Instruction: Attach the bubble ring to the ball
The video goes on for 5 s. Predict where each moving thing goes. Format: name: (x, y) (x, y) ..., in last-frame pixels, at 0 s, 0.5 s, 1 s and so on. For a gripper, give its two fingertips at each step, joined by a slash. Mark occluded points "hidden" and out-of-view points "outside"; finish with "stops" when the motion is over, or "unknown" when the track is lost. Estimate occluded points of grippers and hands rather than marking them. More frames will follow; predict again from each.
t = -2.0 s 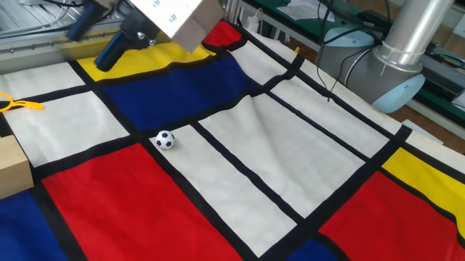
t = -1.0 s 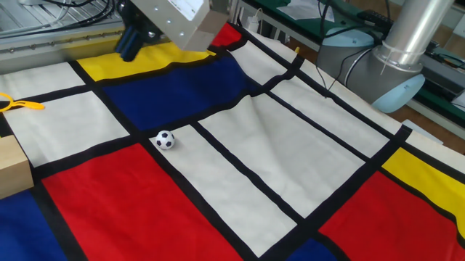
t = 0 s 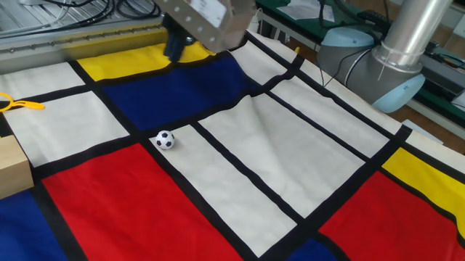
gripper: (171, 50)/(166, 45) (104, 54)/(99, 49) (37, 63)/(31, 59) (31, 60)/(25, 55) (26, 67)/(21, 62) outside outside outside outside outside outside

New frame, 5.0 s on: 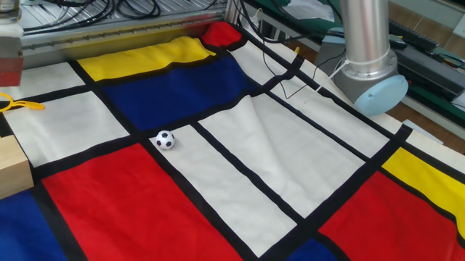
gripper: outside outside (0, 93)/outside (8, 90)/(8, 82) (4, 99)/(5, 92) (12, 96)/(13, 88) (8, 89)/(7, 81) outside (8, 103)/(8, 89) (25, 104)/(25, 92) (22, 104)/(22, 93)

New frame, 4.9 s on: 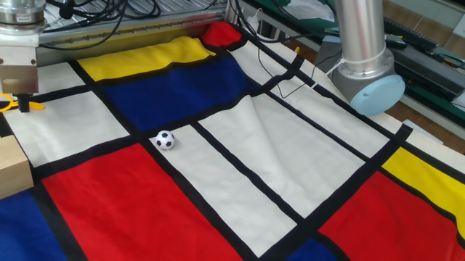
orange bubble ring wand: (10, 104) (10, 104) (10, 104) (13, 101) (17, 96) (22, 91) (56, 92) (80, 101) (70, 109) (76, 109) (108, 105)
gripper: (22, 105)/(23, 92) (19, 103)/(19, 96) (17, 104)/(18, 98) (18, 102)/(19, 98) (20, 100)/(21, 96) (33, 89)/(33, 86) (68, 82)/(66, 79) (98, 96)/(96, 93) (83, 106)/(80, 103) (90, 104)/(86, 102) (126, 98)/(122, 95)

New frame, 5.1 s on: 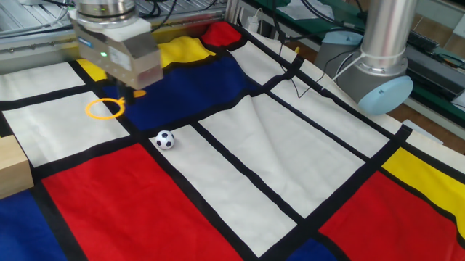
orange bubble ring wand: (115, 104) (124, 109) (112, 112) (140, 117) (146, 119) (152, 120) (159, 122) (163, 124) (167, 127) (170, 128) (172, 132)
gripper: (129, 97)/(125, 95) (140, 101)/(136, 98) (125, 106)/(121, 103) (145, 110)/(140, 108) (172, 115)/(168, 113) (172, 114)/(168, 112) (172, 116)/(168, 114) (174, 112)/(170, 110) (177, 120)/(173, 117) (182, 123)/(178, 120) (183, 125)/(179, 122)

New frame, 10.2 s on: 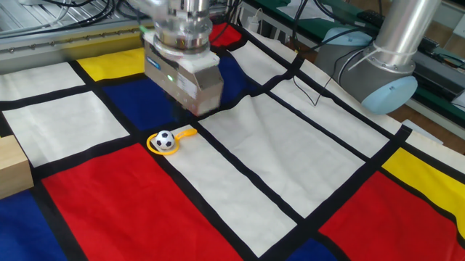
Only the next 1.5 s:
gripper: (177, 115)/(173, 112) (133, 100)/(130, 96) (128, 100)/(125, 97) (145, 98)/(141, 95)

